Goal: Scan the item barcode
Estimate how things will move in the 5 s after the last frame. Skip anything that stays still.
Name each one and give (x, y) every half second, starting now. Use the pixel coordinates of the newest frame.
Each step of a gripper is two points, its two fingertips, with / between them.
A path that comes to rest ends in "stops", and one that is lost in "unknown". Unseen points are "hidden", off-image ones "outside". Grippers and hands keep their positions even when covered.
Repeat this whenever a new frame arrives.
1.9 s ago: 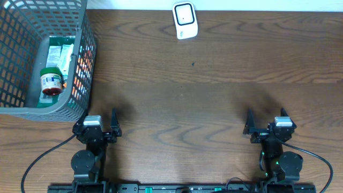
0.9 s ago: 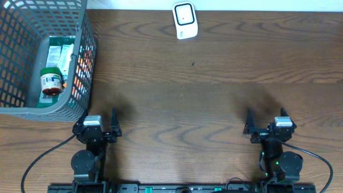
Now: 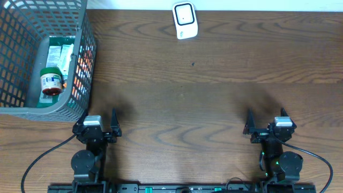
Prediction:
robot's left gripper: (88, 110)/(113, 109) (88, 110)/(113, 109) (95, 112)/(119, 112) (84, 111)/(112, 112) (69, 66)/(105, 64) (41, 30)/(77, 23) (4, 52)/(39, 39) (14, 71)/(42, 57) (31, 80)/(55, 68) (35, 81)/(58, 69) (43, 84)/(62, 75)

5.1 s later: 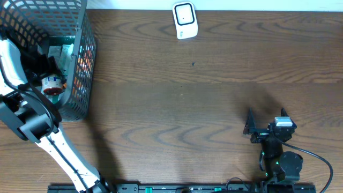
jar with green lid: (52, 81) (53, 82) (42, 71) (14, 48) (66, 61) (109, 73) (145, 86) (181, 98) (189, 101) (198, 104) (201, 106)
robot's left gripper: (44, 84)/(62, 74) (47, 84)/(64, 75) (44, 79)/(59, 71) (0, 48)/(21, 37) (47, 60)/(71, 52) (128, 76)/(148, 75) (161, 97)/(177, 97) (174, 96)/(189, 95) (189, 98)/(205, 99) (194, 99)/(210, 100) (188, 103)/(204, 102)

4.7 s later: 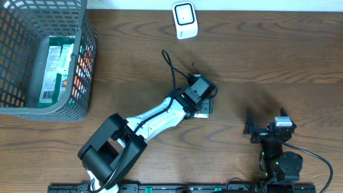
robot's left gripper: (192, 102)/(209, 102) (189, 101)/(205, 100) (187, 103)/(210, 103) (187, 101)/(211, 101) (187, 99)/(212, 101) (185, 99)/(209, 101) (160, 71)/(188, 73) (48, 55)/(81, 40) (13, 72)/(39, 50) (29, 77)/(53, 59) (50, 83)/(71, 66)

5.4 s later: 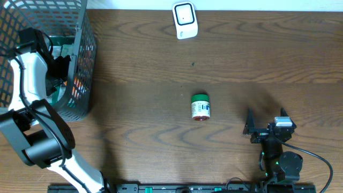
small orange and white pack: (69, 86) (69, 86) (69, 86) (69, 86) (69, 86) hidden hidden hidden hidden (44, 62) (32, 61)
robot's left gripper: (57, 89)/(77, 73) (60, 92)/(78, 77) (69, 94)/(75, 88) (47, 84)/(63, 71) (62, 95)/(77, 82) (66, 99)/(80, 86) (66, 99)/(80, 86) (66, 99)/(80, 87) (74, 91)/(76, 89) (42, 68)/(44, 66) (27, 67)/(28, 65)

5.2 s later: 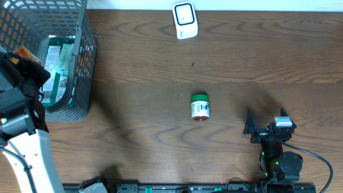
small orange and white pack: (27, 60) (70, 68) (113, 75) (147, 81) hidden hidden hidden hidden (176, 101) stops
robot's left gripper: (26, 68)/(28, 67) (36, 53)/(37, 52) (99, 64)/(100, 63) (156, 90)/(158, 90) (169, 98)/(170, 98) (173, 95)/(176, 95) (169, 96)/(183, 96) (157, 93)/(169, 93) (168, 101)/(177, 103) stops

